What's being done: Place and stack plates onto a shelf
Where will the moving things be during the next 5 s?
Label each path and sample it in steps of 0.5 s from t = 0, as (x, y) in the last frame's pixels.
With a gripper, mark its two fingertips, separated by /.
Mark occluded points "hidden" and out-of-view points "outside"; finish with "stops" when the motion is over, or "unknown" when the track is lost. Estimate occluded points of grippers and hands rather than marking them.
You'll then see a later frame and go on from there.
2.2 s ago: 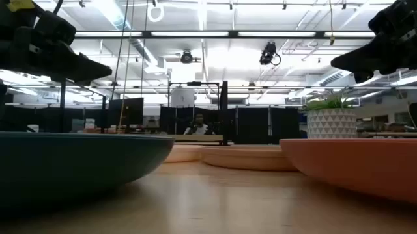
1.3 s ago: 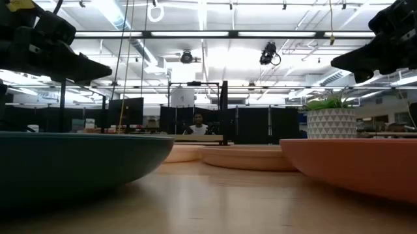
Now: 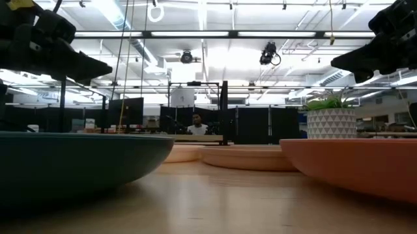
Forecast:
pale gray-green plate: hidden hidden hidden hidden hidden hidden hidden hidden hidden (262, 72) (246, 60)
robot's left gripper: (112, 71)/(107, 68) (97, 31)/(87, 23) (108, 36)/(100, 30) (123, 46)/(118, 40) (127, 43)/(122, 37) (130, 43)/(127, 38) (132, 45)/(129, 42) (132, 46)/(129, 43) stops
robot's right gripper: (332, 63)/(331, 64) (330, 53)/(328, 54) (319, 44)/(318, 45) (298, 88)/(298, 88) (293, 121)/(291, 119) (303, 152)/(295, 145) (301, 155)/(299, 154) (294, 149)/(293, 149) (285, 109)/(285, 109) (272, 67)/(272, 67) (254, 50)/(254, 50)

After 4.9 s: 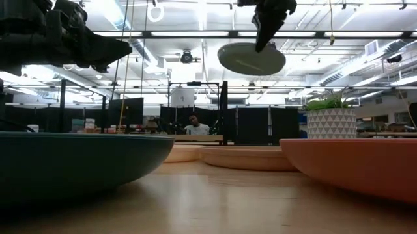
pale gray-green plate: (251, 59) (223, 62) (188, 70) (180, 89) (181, 114) (187, 127) stops
robot's left gripper: (132, 50)/(129, 46) (132, 48)/(129, 45) (132, 48)/(129, 45) (132, 50)/(129, 47) (132, 53)/(129, 50) (133, 59)/(132, 57) (133, 59)/(132, 56) (133, 64)/(131, 62) (133, 66)/(131, 64) (132, 64)/(130, 62) (154, 45)/(152, 41)
robot's right gripper: (258, 52)/(258, 52) (234, 58)/(233, 58) (202, 70)/(202, 70) (193, 83)/(193, 83) (194, 112)/(194, 112) (197, 126)/(197, 126) (199, 127)/(197, 126) (205, 99)/(204, 98) (206, 40)/(205, 43) (237, 53)/(235, 55) (255, 71)/(253, 71)

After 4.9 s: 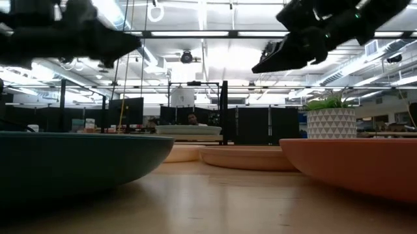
light peach plate: (167, 153) (167, 153) (167, 153) (167, 153) (167, 153) (163, 152) (158, 125) (162, 83) (175, 89) (186, 114) (188, 124)
robot's left gripper: (144, 41)/(142, 37) (171, 65)/(170, 62) (176, 94)/(176, 90) (187, 116)/(191, 112) (170, 150)/(176, 148) (161, 159)/(164, 158) (155, 139)/(155, 139) (178, 51)/(178, 51) (177, 89)/(177, 89) (179, 116)/(179, 116) (180, 122)/(179, 122)
robot's right gripper: (255, 71)/(253, 71) (253, 77)/(253, 76) (262, 88)/(261, 88) (263, 80)/(262, 79) (263, 80)/(262, 79) (263, 81)/(262, 80) (263, 83)/(263, 81) (263, 83)/(263, 81) (264, 84)/(263, 83) stops

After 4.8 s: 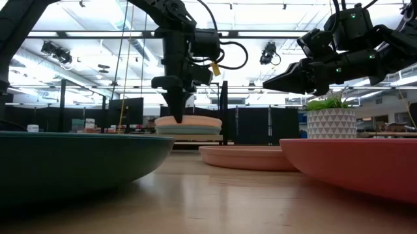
salmon pink plate: (257, 158) (257, 158) (257, 158) (249, 157) (241, 156) (234, 155) (193, 104) (175, 94) (180, 109) (186, 119) (188, 124)
robot's left gripper: (180, 122)/(180, 122) (178, 110)/(176, 110) (171, 88)/(168, 82) (193, 105)/(189, 103) (210, 148)/(202, 150) (199, 159)/(198, 160) (185, 62)/(184, 62) (162, 86)/(162, 86) (183, 106)/(182, 106) (179, 116)/(179, 116) (185, 99)/(183, 97)

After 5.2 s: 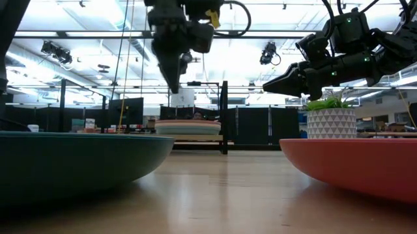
dark teal plate: (65, 166) (65, 166) (65, 166) (65, 166) (73, 84) (96, 93) (111, 104) (110, 110) (108, 115) (108, 118) (117, 118)
robot's left gripper: (174, 93)/(173, 87) (149, 101)/(143, 94) (131, 142)/(122, 137) (112, 153)/(109, 151) (118, 104)/(118, 104) (122, 93)/(122, 93) (121, 101)/(121, 101) (114, 105)/(114, 105) (113, 107)/(113, 107) (115, 107)/(115, 107) (119, 107)/(119, 107)

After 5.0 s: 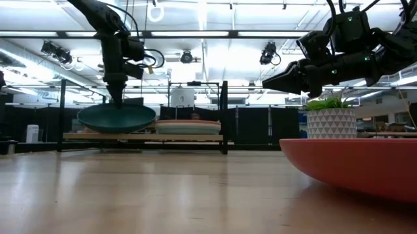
robot's left gripper: (119, 107)/(119, 107) (118, 107)/(118, 107) (118, 106)/(119, 107) (130, 104)/(130, 103) (116, 90)/(112, 86) (91, 93)/(93, 88) (33, 114)/(42, 110) outside outside outside outside
robot's right gripper: (263, 85)/(263, 84) (263, 85)/(262, 84) (263, 85)/(263, 84) (263, 85)/(263, 84) (263, 86)/(263, 85) (263, 83)/(262, 82) (264, 82)/(262, 81) (268, 77)/(264, 76) (269, 83)/(266, 81) stops

